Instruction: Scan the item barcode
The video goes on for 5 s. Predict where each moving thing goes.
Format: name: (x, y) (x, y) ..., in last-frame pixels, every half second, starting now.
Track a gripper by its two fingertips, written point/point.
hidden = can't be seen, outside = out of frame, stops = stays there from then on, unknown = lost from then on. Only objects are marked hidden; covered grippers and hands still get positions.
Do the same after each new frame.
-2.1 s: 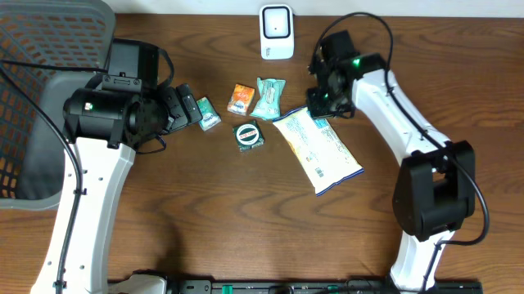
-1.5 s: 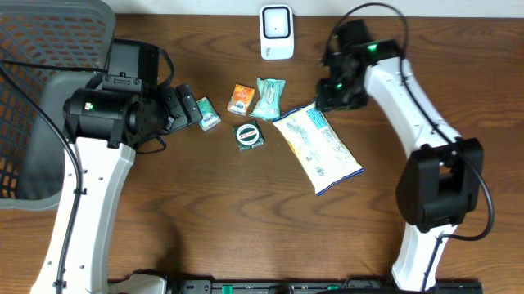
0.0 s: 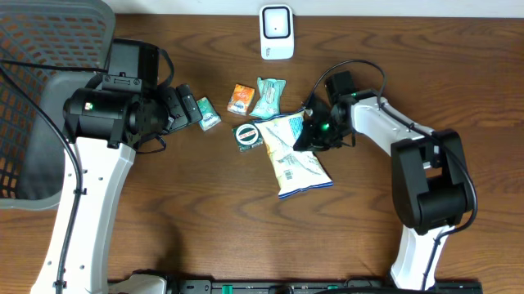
white and yellow snack bag: (293, 154) (320, 145) (315, 147) (309, 132) (305, 112) (301, 92) (302, 96) (303, 100) (304, 104) (321, 109) (331, 126)
robot's right gripper: (297, 149)/(297, 149) (325, 138)/(342, 141) (313, 137)/(331, 140) (313, 108)/(314, 108) (319, 76)/(319, 76) (306, 87)/(306, 87) (307, 90)/(307, 90) (314, 96)/(314, 96) (308, 98)/(309, 98) (326, 103)/(327, 104) (345, 123)/(345, 123)

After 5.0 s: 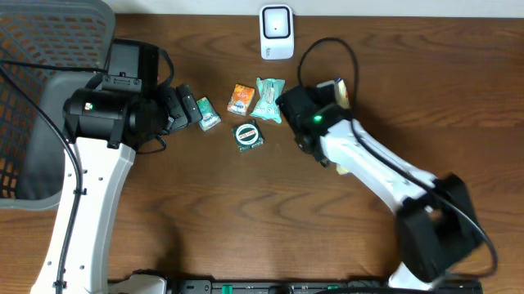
white and yellow snack bag: (331, 126) (296, 151) (282, 161) (287, 157) (287, 104) (274, 28) (292, 24) (323, 23) (431, 47) (475, 58) (476, 58)
robot's right gripper: (345, 123)/(345, 123) (275, 147)/(295, 135) (284, 133)/(315, 126) (279, 159)/(289, 158) (296, 77)/(297, 77) outside (281, 4)/(282, 4) outside (431, 42)/(473, 48) (345, 58)/(367, 63) (261, 78)/(282, 77)

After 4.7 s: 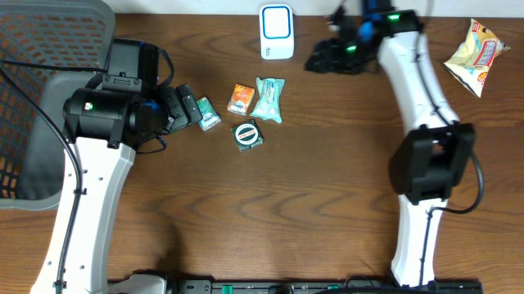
mint green wipes pack: (269, 99) (269, 99) (270, 99) (277, 102) (277, 105) (287, 111) (304, 134) (322, 140) (340, 140) (334, 132) (318, 109)
robot's right gripper: (305, 66)/(325, 68) (245, 86)/(265, 83) (278, 107)/(294, 105) (278, 104)/(296, 95) (288, 109)/(292, 106) (288, 112)/(288, 112) (300, 133)/(300, 133) (351, 125)/(359, 131) (345, 119)/(367, 125) (338, 135)/(340, 136) (316, 100)/(316, 100)

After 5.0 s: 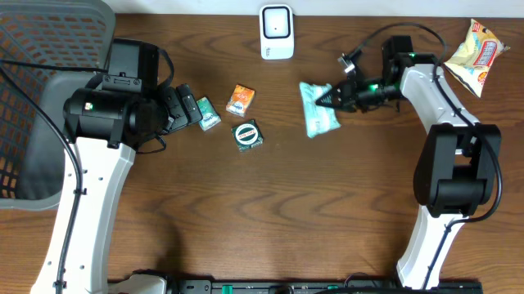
mint green wipes pack: (318, 109) (305, 95) (288, 113) (294, 115) (298, 117) (304, 115) (317, 116) (322, 129) (326, 137) hidden (307, 157)
robot's right gripper: (316, 100)/(316, 100) (303, 87)/(303, 87) (287, 104)/(287, 104) (293, 108)/(293, 108) (297, 108)/(297, 108) (303, 107)/(303, 107) (339, 120)/(339, 120) (339, 135)/(343, 134) (306, 156)/(312, 152) (305, 150)/(325, 142) (302, 156)/(310, 154)

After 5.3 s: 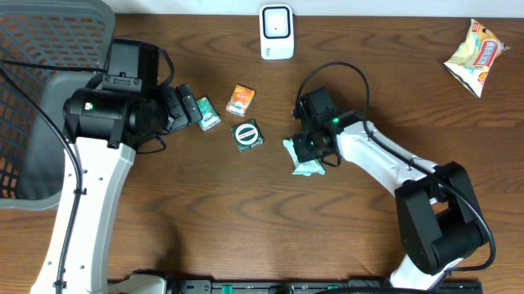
mint green wipes pack: (304, 156) (303, 152) (303, 152) (301, 148) (289, 69) hidden hidden hidden (431, 76) (444, 75) (444, 75)
robot's right gripper: (302, 148)/(302, 148) (293, 125)/(311, 120) (295, 150)/(314, 146) (300, 151)/(304, 150) (289, 53)/(291, 53) (271, 5)/(273, 5) (281, 13)/(283, 13) (336, 17)/(338, 17) (421, 55)/(461, 60) (336, 61)/(362, 69) (253, 129)/(276, 123)

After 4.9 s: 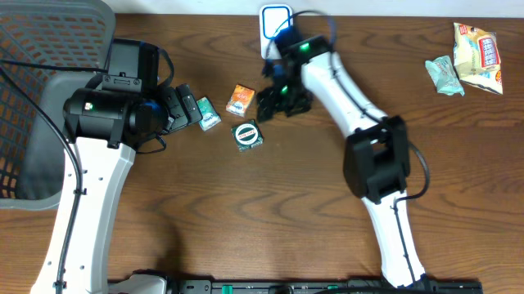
small orange packet: (241, 99) (241, 99) (241, 99) (241, 99) (241, 99) (240, 100) (264, 100) (296, 108) (316, 124) (325, 135) (326, 136)
robot's right gripper: (258, 121)/(284, 116) (250, 134)/(266, 130) (294, 126)/(313, 121) (236, 94)/(258, 89) (238, 89)/(258, 91) (240, 99)/(252, 101) (266, 98)/(266, 98) (299, 104)/(299, 104) (319, 123)/(319, 123) (313, 128)/(343, 123) (324, 135)/(340, 132)

